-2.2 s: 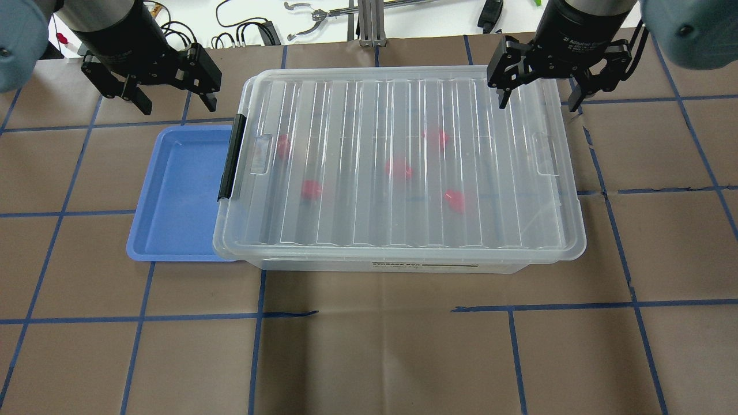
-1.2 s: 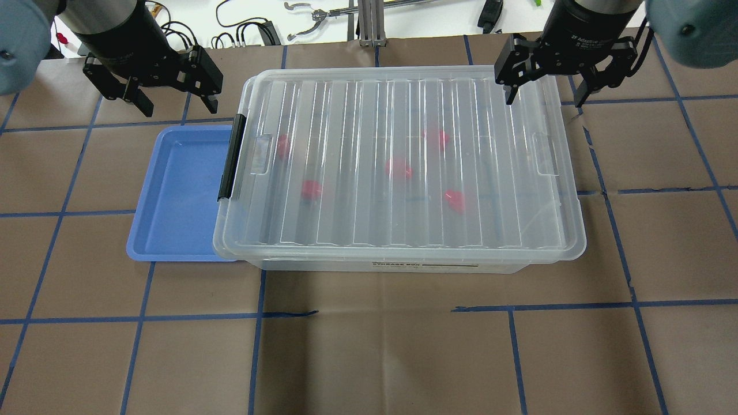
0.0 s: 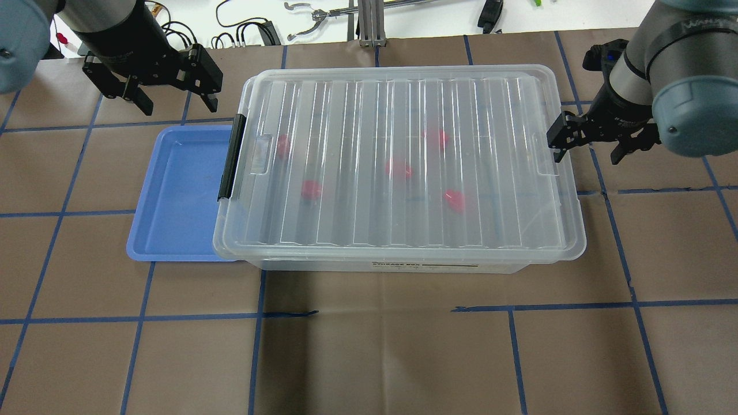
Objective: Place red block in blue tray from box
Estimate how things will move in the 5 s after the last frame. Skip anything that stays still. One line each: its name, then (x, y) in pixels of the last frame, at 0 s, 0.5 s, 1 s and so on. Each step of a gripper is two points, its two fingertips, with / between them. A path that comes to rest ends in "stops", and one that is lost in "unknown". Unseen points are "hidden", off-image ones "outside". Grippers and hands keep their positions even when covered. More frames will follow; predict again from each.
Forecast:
clear plastic lid: (401, 164) (409, 163) (418, 162) (434, 161) (465, 162) (488, 163) (508, 164) (531, 164) (540, 164) stops
robot's left gripper: (154, 111)/(213, 107) (153, 110)/(212, 107) (153, 111)/(213, 107) (157, 114)/(215, 111) (164, 113)/(218, 121) (184, 113)/(220, 141) (214, 122)/(227, 158) (262, 125)/(265, 163) (291, 146)/(289, 183) (308, 167)/(306, 202) (315, 176)/(314, 207)
robot's right gripper: (558, 157)/(611, 160) (560, 167)/(612, 168) (565, 162)/(617, 158) (587, 160)/(640, 154) (621, 164)/(675, 158) (641, 168)/(696, 163) (664, 166)/(720, 159) (690, 166)/outside (696, 162)/outside (666, 132)/(724, 128) (619, 98)/(682, 98)

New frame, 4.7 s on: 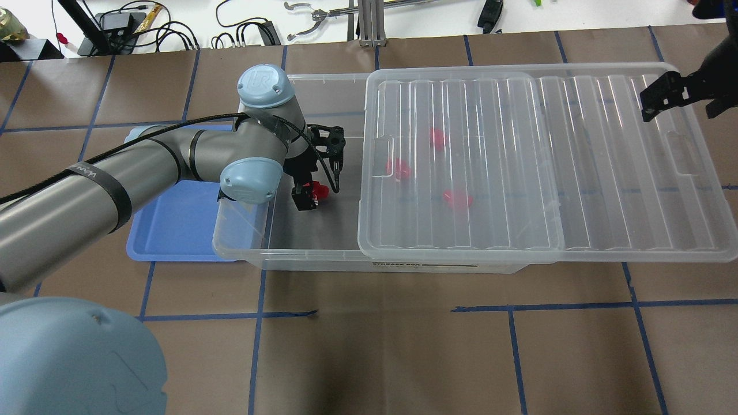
red block: (312, 190) (313, 188) (306, 164) (268, 126) (232, 129) (207, 157) (192, 180) (200, 189) stops
robot's left gripper: (312, 171)/(311, 205) (315, 179)/(314, 202) (306, 164)/(306, 177) (277, 116)/(277, 130) (200, 109)/(198, 123) (179, 150)/(176, 164) (192, 175)/(189, 188) (192, 170)/(187, 193) (171, 135)/(163, 172) (147, 101)/(150, 138) (163, 85)/(180, 116)
robot's right gripper: (647, 116)/(706, 113) (589, 95)/(654, 97) (510, 109)/(575, 112) (500, 111)/(565, 113) (504, 112)/(568, 112) (583, 104)/(648, 103) (709, 108)/outside outside outside (731, 162)/outside (712, 169)/outside

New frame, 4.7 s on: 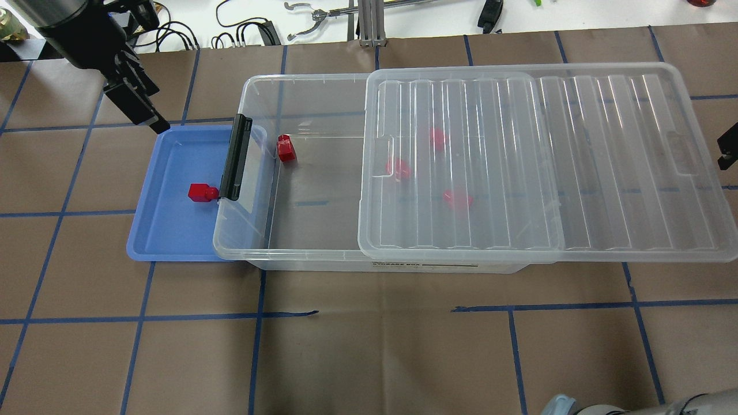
clear plastic lid: (540, 164) (524, 163) (508, 163) (493, 163) (472, 161) (453, 161) (437, 161) (427, 161) (417, 160) stops
robot's left gripper: (154, 95)/(164, 129) (166, 85)/(189, 111) (187, 97)/(225, 111) (173, 111)/(226, 123) (160, 125)/(218, 134) (157, 127)/(216, 133) (158, 127)/(217, 131) (165, 127)/(224, 129) stops
robot's right gripper: (724, 165)/outside (704, 170)/outside (686, 174)/outside (662, 169)/(715, 168) (639, 165)/(689, 162) (621, 163)/(669, 160) (602, 167)/(649, 161) (588, 166)/(634, 161) (579, 164)/(624, 157) (588, 131)/(637, 123) (552, 100)/(609, 96)

